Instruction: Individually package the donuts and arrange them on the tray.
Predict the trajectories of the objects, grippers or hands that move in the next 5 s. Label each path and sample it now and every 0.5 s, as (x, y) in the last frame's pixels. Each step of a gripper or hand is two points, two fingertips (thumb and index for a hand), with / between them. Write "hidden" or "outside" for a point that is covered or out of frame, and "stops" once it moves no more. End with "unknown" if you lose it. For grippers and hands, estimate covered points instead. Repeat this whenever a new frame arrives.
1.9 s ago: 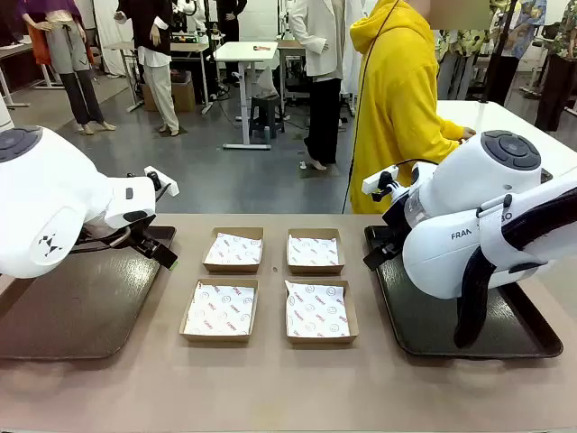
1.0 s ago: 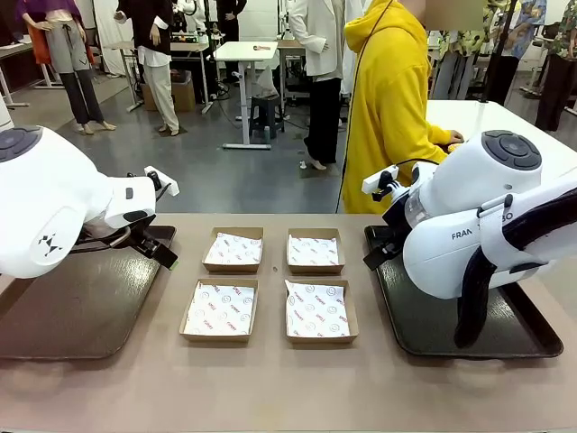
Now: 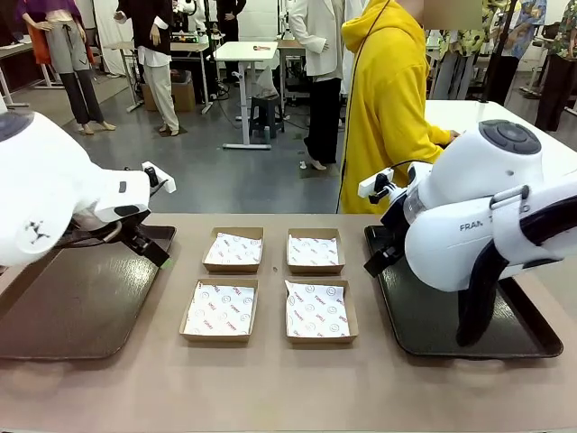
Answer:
chocolate donut with white drizzle: hidden hidden hidden hidden (405, 160) (353, 159) (303, 161) (273, 168) (268, 178) (259, 184) (247, 191)
chocolate sprinkle donut: hidden hidden hidden hidden (385, 149) (344, 148) (303, 149) (278, 156) (276, 165) (264, 168) (251, 172)
red glazed donut: hidden hidden hidden hidden (433, 157) (386, 160) (340, 164) (313, 172) (312, 183) (306, 188) (296, 192)
yellow glazed donut: hidden (455, 145) (442, 146) (429, 146) (411, 146) (375, 148) (337, 151) (315, 158) (315, 168) (306, 170) (295, 173)
small black serving tray: hidden hidden hidden hidden (410, 160) (366, 160) (321, 162) (293, 170) (290, 182) (282, 186) (270, 190)
hand on the left: outside outside outside outside (366, 156)/(360, 162) (319, 152)/(311, 158) (272, 152)/(265, 158) (244, 158)/(237, 164) (238, 166)/(229, 171) (223, 170)/(214, 176) (209, 177)/(200, 182)
hand on the right: (451, 139)/(461, 142) (446, 138)/(455, 142) (446, 141)/(454, 144) (446, 144)/(453, 147) (439, 147)/(446, 150) (405, 153)/(413, 156) (368, 158)/(377, 162) (347, 167)/(357, 171) (351, 178)/(362, 183) (344, 180)/(355, 184) (335, 182)/(345, 186)
robot's left gripper: (166, 265)/(138, 243) (119, 273)/(95, 246) (109, 275)/(85, 248) (121, 276)/(97, 255) (95, 218)/(94, 238) (21, 204)/(33, 242) outside stops
robot's right gripper: (399, 251)/(370, 273) (433, 259)/(405, 286) (444, 260)/(416, 288) (428, 260)/(400, 276) (465, 226)/(463, 200) (529, 245)/(549, 204) (565, 273)/outside stops

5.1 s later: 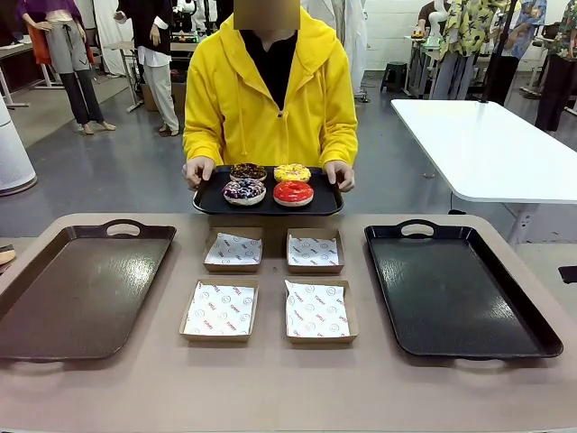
chocolate donut with white drizzle: (244, 192) (243, 194) (252, 187) (264, 180) (270, 178) stops
chocolate sprinkle donut: (248, 173) (246, 175) (254, 170) (268, 163) (272, 161) stops
red glazed donut: (293, 193) (292, 195) (299, 189) (310, 182) (316, 180) stops
yellow glazed donut: (292, 173) (290, 175) (298, 170) (308, 165) (313, 163) stops
small black serving tray: (268, 191) (267, 193) (276, 187) (288, 180) (293, 178) stops
hand on the left: (206, 179)/(197, 184) (205, 180)/(197, 185) (214, 174)/(206, 179) (228, 167)/(220, 172) (234, 166)/(226, 170) (239, 169)/(228, 174) (236, 171)/(227, 174) stops
hand on the right: (333, 182)/(343, 187) (331, 184)/(342, 188) (335, 179)/(346, 183) (344, 174)/(356, 179) (350, 173)/(360, 177) stops
robot's left gripper: outside outside outside (26, 203)/(19, 236) (100, 235)/(70, 249) (155, 269)/(114, 268) (191, 293)/(149, 291) (211, 303)/(170, 301) (211, 303)/(169, 300) (210, 303)/(169, 300) (194, 310)/(185, 309)

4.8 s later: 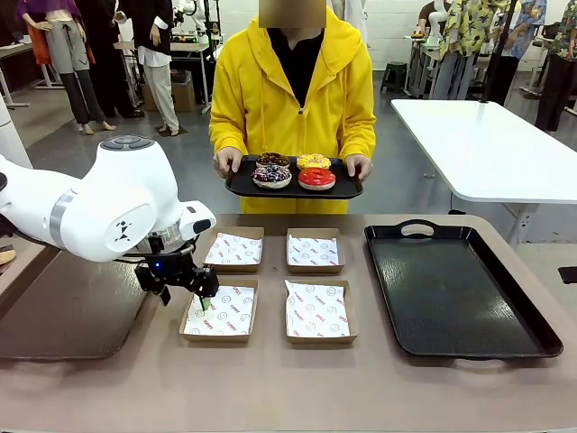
paper-lined cardboard box: (220, 310) (219, 310) (217, 311) (216, 300) (218, 258) (224, 228) (228, 204) stops
chocolate donut with white drizzle: (271, 177) (271, 176) (270, 175) (269, 174) (269, 172) (270, 168) (269, 165) (261, 167) (252, 169) (245, 186) (237, 202)
red glazed donut: (316, 179) (316, 178) (316, 177) (314, 176) (314, 173) (315, 169) (316, 166) (316, 165) (316, 164) (316, 167) (315, 170)
yellow glazed donut: (314, 162) (313, 162) (312, 161) (311, 161) (311, 158) (312, 154) (313, 151) (313, 150) (313, 150) (312, 153) (310, 156)
small black serving tray: (294, 177) (293, 176) (293, 175) (292, 174) (292, 172) (293, 169) (293, 166) (294, 165) (294, 164) (294, 167) (293, 171)
hand on the left: (234, 170)/(226, 173) (234, 170)/(226, 173) (234, 169)/(225, 173) (233, 168)/(225, 171) (234, 165)/(225, 169) (262, 159)/(253, 166) (283, 155)/(274, 164) (279, 160)/(270, 166) (275, 166)/(266, 169) (253, 160)/(246, 165) (231, 154)/(226, 162)
hand on the right: (352, 175)/(361, 177) (351, 174)/(360, 177) (350, 174)/(360, 176) (349, 172)/(359, 174) (350, 169)/(358, 171) (350, 166)/(358, 169) (350, 163)/(359, 167) (350, 162)/(359, 166) (350, 161)/(359, 165) (349, 164)/(358, 168) (347, 166)/(356, 170)
robot's left gripper: (204, 307)/(174, 304) (200, 310)/(181, 307) (192, 310)/(191, 310) (190, 304)/(190, 304) (189, 248)/(188, 248) (196, 196)/(195, 196) (200, 198)/(200, 198) stops

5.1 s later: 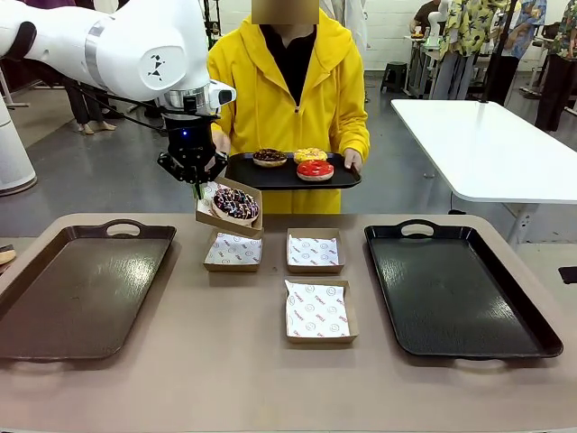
paper-lined cardboard box: (229, 207) (208, 205) (188, 203) (159, 211) (127, 222) (96, 232) (90, 239) (92, 262) (94, 284) (96, 296) (95, 298)
chocolate donut with white drizzle: (235, 206) (216, 204) (196, 203) (167, 212) (137, 224) (106, 235) (100, 242) (102, 265) (105, 288) (105, 301) (105, 302)
chocolate sprinkle donut: (270, 158) (262, 162) (255, 165) (259, 164) (267, 161) (274, 158) stops
red glazed donut: (315, 170) (308, 175) (302, 179) (306, 178) (312, 176) (319, 174) stops
yellow glazed donut: (310, 157) (303, 160) (295, 164) (300, 163) (307, 161) (315, 159) stops
small black serving tray: (293, 171) (286, 175) (278, 180) (282, 178) (289, 176) (296, 173) stops
hand on the left: (226, 152)/(222, 161) (223, 162)/(215, 169) (219, 172)/(208, 177) (225, 172)/(213, 176) (233, 169)/(221, 173) (242, 166)/(228, 170) stops
hand on the right: (347, 167)/(356, 170) (340, 171)/(349, 173) (333, 174)/(342, 176) (337, 173)/(347, 175) (344, 171)/(354, 174) (351, 168)/(361, 172) stops
robot's left gripper: (201, 196)/(200, 196) (200, 196)/(200, 196) (165, 192)/(165, 192) (87, 219)/(86, 219) (54, 221)/(53, 221) (58, 222)/(58, 222) (58, 223)/(57, 222) (63, 250)/(63, 249) (68, 274)/(68, 274) (70, 287)/(70, 287) (70, 288)/(69, 288)
robot's right gripper: (564, 276)/outside (564, 276)/outside (542, 244)/(545, 198) (450, 233)/(417, 198) (398, 252)/(359, 227) (403, 247)/(364, 221) (405, 249)/(365, 227) (395, 277)/(346, 271) (385, 306)/(338, 302) (383, 305)/(338, 307) (382, 303)/(337, 305)

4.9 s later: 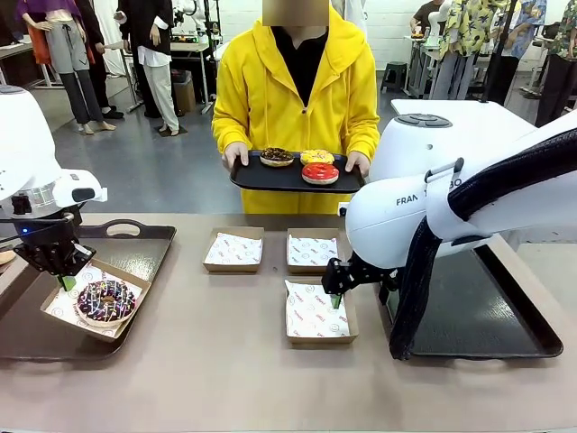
paper-lined cardboard box: (96, 299) (94, 296) (93, 295) (92, 305) (92, 308) (92, 310) (91, 312) stops
paper-lined cardboard box: (320, 311) (320, 311) (320, 311) (320, 311) (320, 311) (320, 311) (320, 311) (318, 311) (317, 311) (321, 286) (326, 245)
chocolate donut with white drizzle: (105, 302) (104, 299) (103, 298) (102, 307) (103, 309) (103, 310) (102, 313) stops
robot's left gripper: (70, 288)/(69, 288) (69, 288)/(69, 288) (63, 287)/(63, 287) (62, 297)/(61, 297) (63, 300)/(62, 300) (63, 304)/(63, 304) (83, 302)/(43, 300) (78, 303)/(50, 302) (88, 298)/(38, 296) (88, 298)/(39, 296) (85, 263)/(45, 275)
robot's right gripper: (381, 303)/(336, 306) (382, 303)/(337, 305) (384, 314)/(338, 311) (380, 321)/(335, 317) (377, 322)/(332, 317) (373, 317)/(328, 313) (367, 320)/(331, 317) (355, 321)/(342, 320) (349, 321)/(349, 321) (351, 323)/(351, 323) (364, 275)/(364, 275)

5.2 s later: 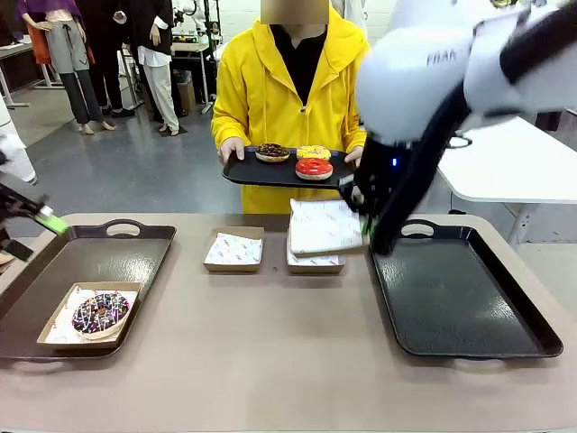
paper-lined cardboard box: (328, 228) (315, 212) (301, 197) (297, 193) (297, 194) (298, 195) (298, 196) (298, 196) (298, 196) (322, 207) (381, 232)
chocolate sprinkle donut: (272, 152) (275, 151) (278, 150) (277, 148) (272, 141) (292, 178) (297, 194) (297, 194) (297, 194) (319, 207) (375, 234)
red glazed donut: (314, 169) (316, 167) (319, 165) (319, 166) (318, 167) (319, 167) (317, 168) (311, 170) (298, 173) (300, 172) (306, 169)
yellow glazed donut: (313, 154) (316, 153) (319, 152) (320, 152) hidden hidden hidden (308, 156) (295, 158) (297, 157) (303, 155)
small black serving tray: (291, 169) (294, 168) (297, 166) (298, 166) (295, 167) (298, 168) (297, 170) (289, 172) (275, 173) (277, 173) (284, 171)
hand on the left: (241, 159)/(225, 163) (259, 148)/(244, 157) (278, 136)/(262, 151) (289, 134)/(279, 149) (289, 136)/(281, 147) (306, 166)/(306, 187) (290, 157)/(285, 173) (233, 164)/(220, 176) (222, 168)/(208, 172) (224, 167)/(209, 172) (231, 165)/(216, 171)
hand on the right: (346, 161)/(358, 165) (349, 161)/(360, 165) (351, 161)/(362, 165) (352, 161)/(362, 166) (350, 162)/(360, 167) (352, 163)/(363, 168) (352, 164)/(361, 169) (345, 166)/(354, 170) (331, 168)/(341, 171) (333, 165)/(342, 170) (339, 157)/(349, 167)
robot's left gripper: (65, 238)/(35, 261) outside outside outside outside outside outside outside outside outside (34, 159)/(15, 196)
robot's right gripper: (366, 237)/(365, 237) (343, 195)/(343, 195) (329, 191)/(328, 191) (331, 196)/(330, 196) (331, 195)/(330, 195) (331, 195)/(330, 195) (331, 195)/(330, 195) (331, 195)/(330, 195) (331, 195)/(330, 195) (350, 197)/(349, 197) (421, 228)/(420, 228)

